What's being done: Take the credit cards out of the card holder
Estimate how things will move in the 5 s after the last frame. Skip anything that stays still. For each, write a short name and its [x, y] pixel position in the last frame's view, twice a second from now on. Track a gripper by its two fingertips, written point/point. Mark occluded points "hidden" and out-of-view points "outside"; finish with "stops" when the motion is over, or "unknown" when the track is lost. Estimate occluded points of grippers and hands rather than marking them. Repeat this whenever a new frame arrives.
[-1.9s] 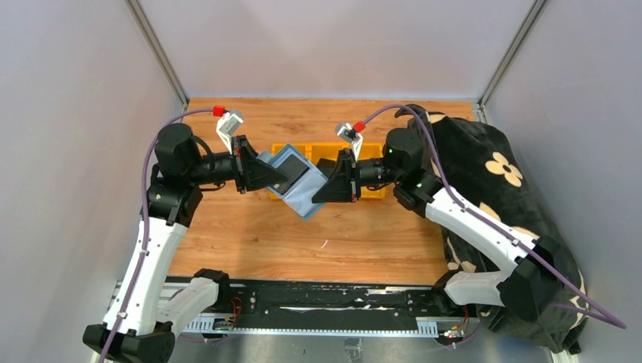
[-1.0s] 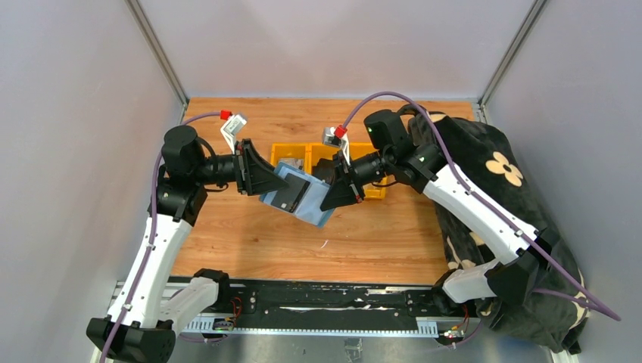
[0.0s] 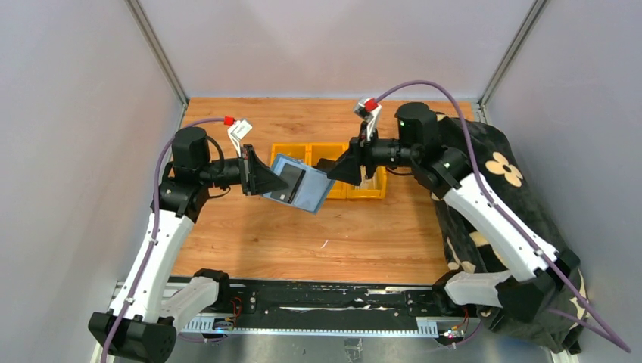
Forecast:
blue card holder: [298, 183] [294, 171] [298, 166] [295, 165] [296, 168] [296, 170] [297, 172] [296, 169] [295, 165] stops
black credit card: [288, 183] [285, 171] [288, 166] [286, 168] [289, 171] [292, 173] [295, 175] [297, 174] [306, 170] [328, 164] [327, 171]
robot's left gripper: [288, 182]/[288, 183] [285, 170]/[285, 170] [288, 165]/[288, 165] [286, 168]/[287, 168] [289, 171]/[289, 171] [290, 173]/[290, 174] [290, 173]/[290, 173] [289, 170]/[289, 170] [286, 166]/[286, 166] [281, 158]/[281, 159] [281, 163]/[281, 164]
robot's right gripper: [327, 174]/[335, 162] [310, 177]/[315, 167] [304, 177]/[305, 171] [301, 175]/[301, 171] [295, 177]/[294, 175] [296, 177]/[296, 177] [300, 181]/[300, 181] [304, 180]/[301, 178] [303, 171]/[303, 171] [335, 161]/[335, 161] [332, 167]/[332, 167]

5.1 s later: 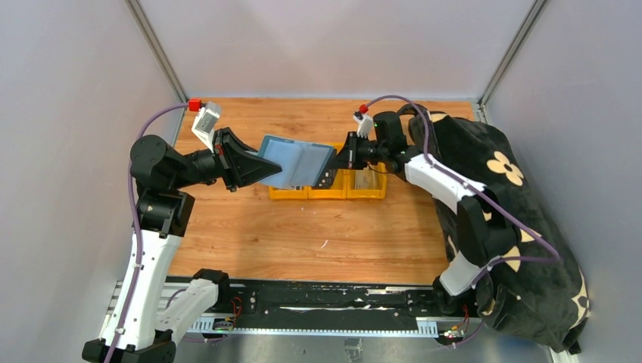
blue card holder: [296, 162] [295, 163] [295, 163] [295, 163] [296, 163] [296, 163] [297, 164] [292, 167] [277, 160] [272, 167] [274, 170]
robot's left gripper: [281, 164]/[281, 164] [280, 165]/[280, 166] [280, 166]/[280, 166] [279, 164]/[280, 164] [281, 164]/[281, 164] [281, 164]/[281, 164] [281, 164]/[281, 164] [280, 158]/[282, 168] [261, 148]/[280, 171] [257, 156]/[278, 178] [262, 162]/[268, 167]
robot's right gripper: [329, 165]/[329, 165] [327, 168]/[327, 168] [327, 161]/[337, 161] [332, 178]/[334, 164] [327, 177]/[324, 168] [322, 174]/[321, 172] [315, 175]/[313, 171] [304, 172]/[304, 171] [293, 164]/[294, 163] [284, 172]/[285, 171] [283, 175]/[283, 175]

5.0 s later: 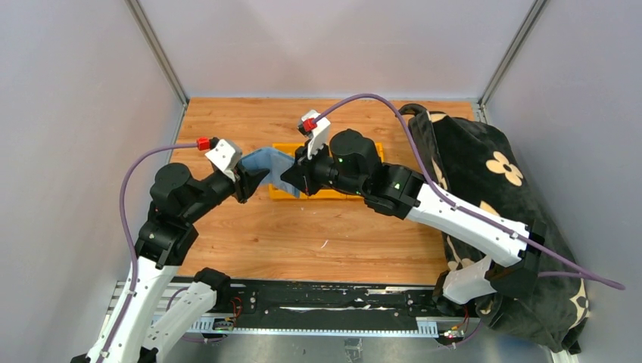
blue card holder: [273, 169] [288, 183] [293, 186] [294, 185] [293, 183] [291, 181] [284, 181] [279, 178] stops
robot's left gripper: [261, 161]/[268, 167] [282, 180]/[283, 181] [289, 184]/[289, 185] [288, 182]/[289, 183] [289, 184]/[289, 184] [285, 173]/[291, 190] [283, 171]/[294, 193] [270, 169]/[288, 188] [260, 169]/[276, 179] [264, 172]/[272, 177] [267, 172]/[280, 182]
robot's right gripper: [282, 175]/[283, 175] [302, 186]/[305, 181] [319, 201]/[319, 196] [318, 196]/[318, 193] [318, 186]/[319, 182] [312, 183]/[312, 183] [296, 185]/[296, 185] [289, 184]/[289, 183] [299, 178]/[299, 178] stops

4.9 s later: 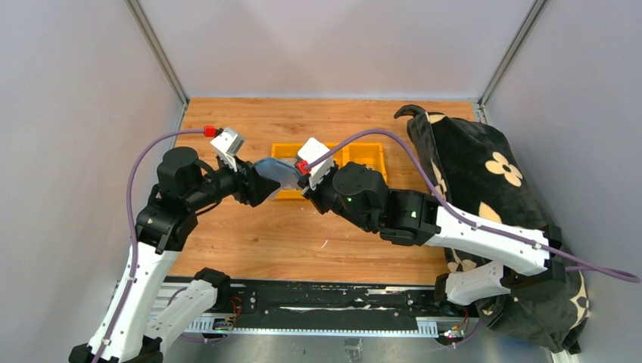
blue card holder: [278, 174] [279, 181] [287, 190] [286, 193] [286, 194] [286, 195] [286, 193] [286, 191] [286, 191] [296, 178] [296, 174]
white card with black stripe: hidden hidden hidden hidden hidden hidden hidden [273, 198] [273, 198] [288, 185] [285, 179]
dark grey credit card: hidden hidden hidden hidden hidden hidden hidden [297, 191] [297, 191] [310, 178] [311, 176]
robot's left gripper: [265, 171]/[280, 181] [277, 179]/[277, 179] [283, 190]/[283, 190] [284, 193]/[284, 193] [284, 193]/[284, 194] [284, 193]/[284, 194] [284, 194]/[285, 194] [284, 191]/[284, 192] [285, 192]/[285, 193] [281, 185]/[287, 205] [281, 180]/[288, 201]
robot's right gripper: [300, 179]/[300, 179] [297, 186]/[297, 186] [304, 196]/[305, 194] [299, 206]/[301, 201] [299, 205]/[300, 198] [299, 208]/[300, 200] [299, 211]/[300, 203] [301, 196]/[304, 188] [301, 196]/[305, 187] [311, 184]/[312, 183] [315, 177]/[316, 176]

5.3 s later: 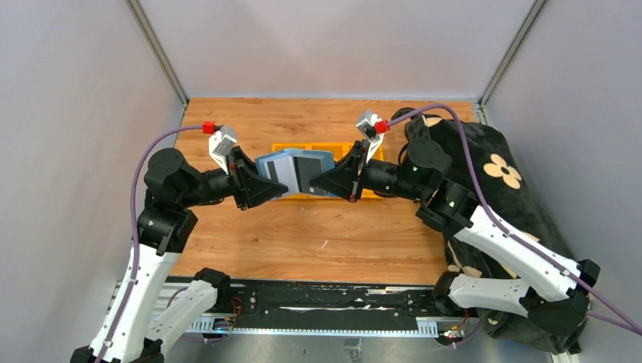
blue card holder: [296, 172] [294, 172] [294, 190] [296, 195] [296, 191] [293, 185] [285, 168] [284, 164] stops
white card with black stripe: [282, 175] [279, 173] [278, 189] [282, 191] [285, 187] [283, 182] [277, 168] [279, 165] [281, 164] [287, 165] [294, 166]
dark grey credit card: [310, 175] [308, 177] [303, 195] [304, 203] [307, 201] [306, 195] [298, 174] [299, 170] stops
robot's left gripper: [286, 181]/[288, 186] [281, 178]/[282, 178] [274, 193]/[275, 194] [274, 189]/[280, 206] [287, 182]/[287, 187] [284, 173]/[284, 173] [275, 158]/[275, 159] [275, 155]/[275, 155] [278, 153]/[278, 154] [279, 155]/[280, 156] [281, 160]/[281, 161]
robot's right gripper: [310, 178]/[311, 178] [305, 179]/[311, 167] [296, 185]/[296, 185] [309, 191]/[309, 191] [308, 190]/[308, 190] [314, 183]/[316, 175] [318, 169]/[322, 155] [293, 176]/[295, 168] [288, 174]/[289, 168] [285, 169]/[285, 168] [293, 174]/[293, 174]

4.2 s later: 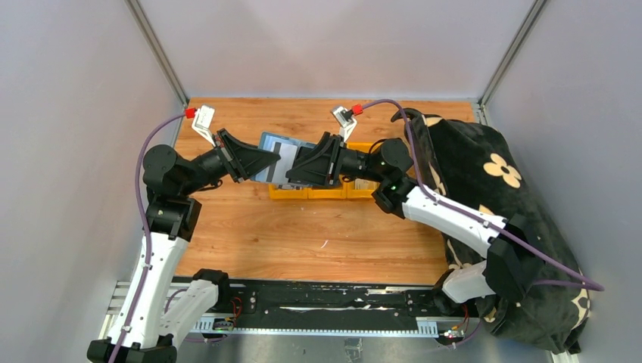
white card with black stripe: [282, 163] [289, 165] [296, 167] [303, 168] [327, 157] hidden hidden hidden hidden hidden [290, 176]
dark grey credit card: [303, 166] [300, 166] [298, 166] [295, 166] [288, 165] [291, 169] [292, 174] [291, 176] [291, 174] [292, 162] [293, 153]
robot's left gripper: [279, 154]/[279, 154] [280, 156]/[281, 159] [281, 160]/[281, 161] [276, 155]/[277, 155] [265, 153]/[266, 153] [267, 157]/[268, 158] [269, 162]/[270, 163] [269, 165]/[269, 166] [267, 163]/[267, 164] [263, 149]/[264, 150] [268, 142]/[268, 142]
robot's right gripper: [286, 172]/[285, 167] [287, 170]/[287, 170] [295, 175]/[295, 175] [303, 173]/[303, 173] [326, 161]/[326, 161] [296, 166]/[296, 166] [288, 166]/[288, 166] [281, 163]/[293, 163] [297, 142]/[312, 136] [326, 171]/[328, 156] [308, 181]/[307, 168]

